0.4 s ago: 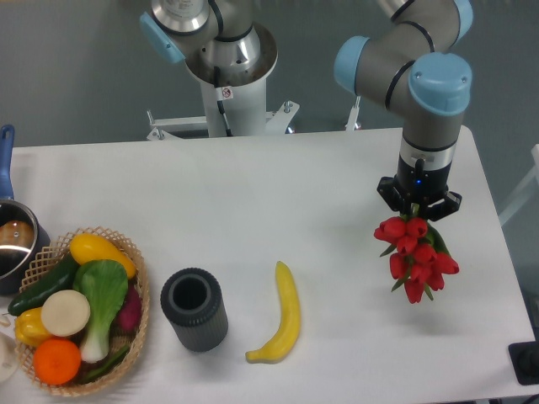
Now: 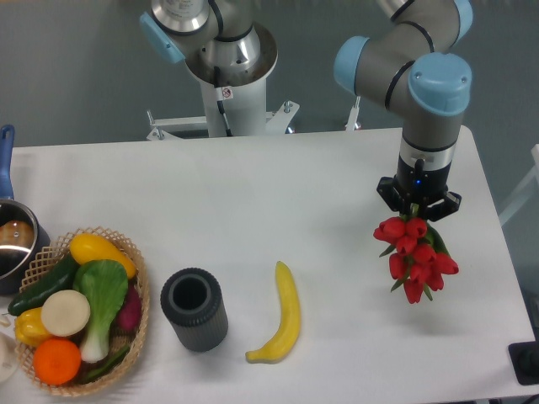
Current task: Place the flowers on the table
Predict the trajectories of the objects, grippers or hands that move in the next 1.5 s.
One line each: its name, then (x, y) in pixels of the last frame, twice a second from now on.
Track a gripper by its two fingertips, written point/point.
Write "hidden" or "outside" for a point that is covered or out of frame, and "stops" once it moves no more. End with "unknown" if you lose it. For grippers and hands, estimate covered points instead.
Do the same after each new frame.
red tulip bouquet: (417, 252) (403, 261) (381, 268) (364, 274)
robot gripper: (410, 217)/(420, 219) (399, 231)/(409, 232) (389, 235)/(414, 243) (381, 239)/(417, 251)

